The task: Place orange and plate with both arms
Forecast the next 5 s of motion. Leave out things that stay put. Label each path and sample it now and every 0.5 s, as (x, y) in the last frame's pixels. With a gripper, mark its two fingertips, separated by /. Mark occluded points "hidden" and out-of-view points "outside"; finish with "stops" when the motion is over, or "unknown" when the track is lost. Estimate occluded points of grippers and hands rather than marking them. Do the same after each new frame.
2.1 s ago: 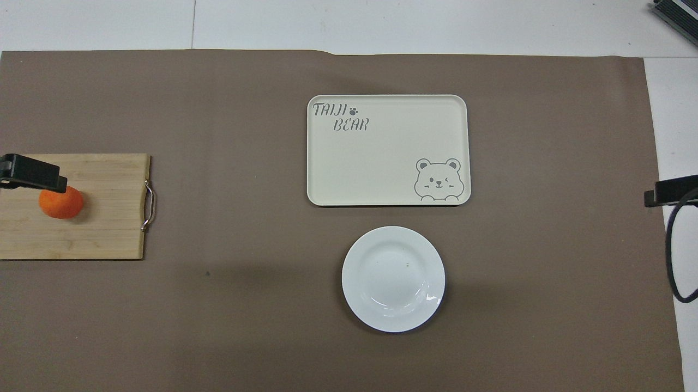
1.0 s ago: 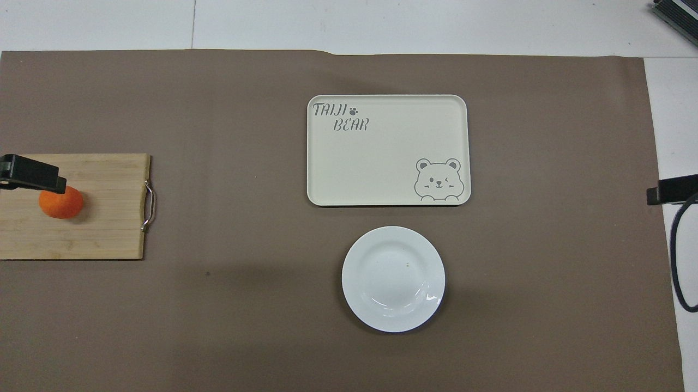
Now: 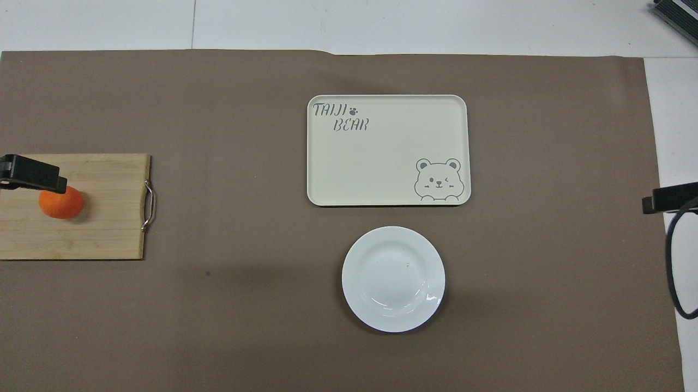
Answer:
robot's left gripper: (52, 184)/outside (54, 184)/outside (52, 182)/outside (50, 181)/outside (46, 175)/outside (31, 165)/outside (34, 174)/outside (66, 183)/(23, 186) (72, 192)/(29, 192) (77, 195)/(35, 196) (70, 197)/(37, 196)
robot's right gripper: outside/(650, 212) outside/(650, 213) outside/(650, 213) (696, 218)/(635, 215) (653, 247)/(601, 248) (610, 248)/(566, 250) (580, 250)/(542, 253) (579, 248)/(541, 251) (613, 231)/(568, 236) (658, 201)/(604, 199) (697, 193)/(638, 189)

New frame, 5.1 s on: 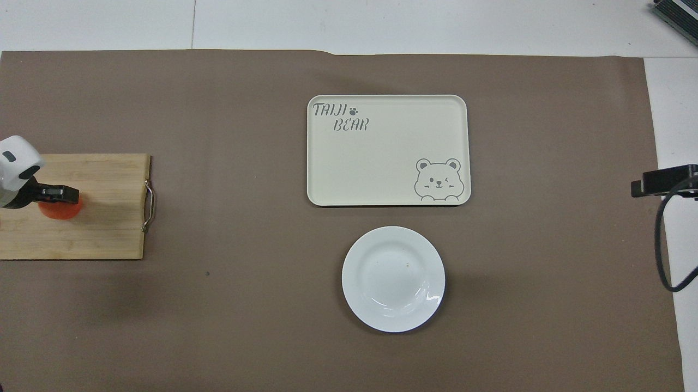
orange: (61, 201) (58, 200) (95, 201) (218, 208) hidden hidden hidden (397, 270) stops
robot's left gripper: (70, 197)/(36, 196) (97, 193)/(61, 186) (223, 203)/(189, 193) (313, 225)/(280, 214) (386, 250)/(354, 242) (402, 262)/(372, 255) (409, 271)/(375, 264) (396, 255)/(354, 249) (330, 213)/(285, 209) (254, 191)/(207, 184) (206, 182)/(156, 170)
robot's right gripper: (697, 192)/(637, 189) outside/(642, 190) outside/(637, 191) outside/(637, 192) outside/(635, 193) (689, 196)/(628, 195) (664, 212)/(609, 210) (617, 232)/(572, 235) (555, 246)/(521, 248) (527, 260)/(498, 265) (491, 269)/(465, 273)

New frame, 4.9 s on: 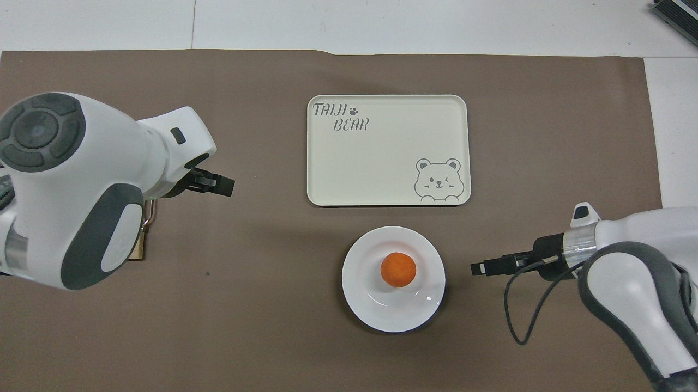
orange: (398, 270) (398, 270) (398, 270) (398, 270) (398, 270) (395, 270) (386, 271) (366, 262) (361, 242) (385, 202) (382, 157)
round white plate: (393, 279) (393, 279) (393, 279) (393, 279) (393, 279) (391, 279) (387, 277) (383, 270) (385, 239) (391, 182) (380, 137)
robot's left gripper: (221, 185)/(173, 175) (168, 173)/(114, 159) (146, 173)/(89, 161) (132, 196)/(74, 183) (122, 193)/(63, 182) (109, 186)/(50, 180) (106, 187)/(47, 182) (102, 187)/(43, 182) (102, 187)/(43, 182) (95, 187)/(34, 181) (93, 187)/(31, 181)
robot's right gripper: (502, 265)/(476, 269) (476, 278)/(451, 282) (457, 283)/(433, 287) (445, 290)/(422, 291) (435, 291)/(422, 292) (427, 291)/(425, 291) (422, 286)/(420, 286) (418, 277)/(416, 277) (426, 245)/(424, 245) (432, 178)/(430, 177) (414, 144)/(412, 143)

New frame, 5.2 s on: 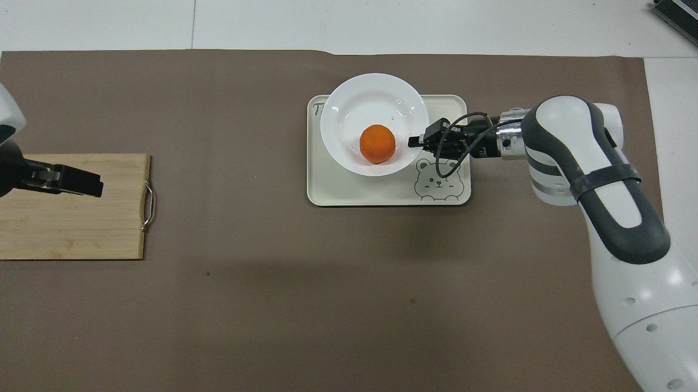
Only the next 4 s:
orange: (377, 144) (373, 154) (382, 166) (393, 174) stops
round white plate: (374, 124) (371, 135) (379, 148) (389, 157) stops
robot's right gripper: (411, 145)/(409, 143) (405, 153)/(404, 151) (412, 164)/(410, 163) (423, 171)/(422, 170) (444, 177)/(429, 172) (496, 163)/(463, 159) (541, 165)/(501, 156) (600, 172)/(552, 166) (635, 182)/(582, 175)

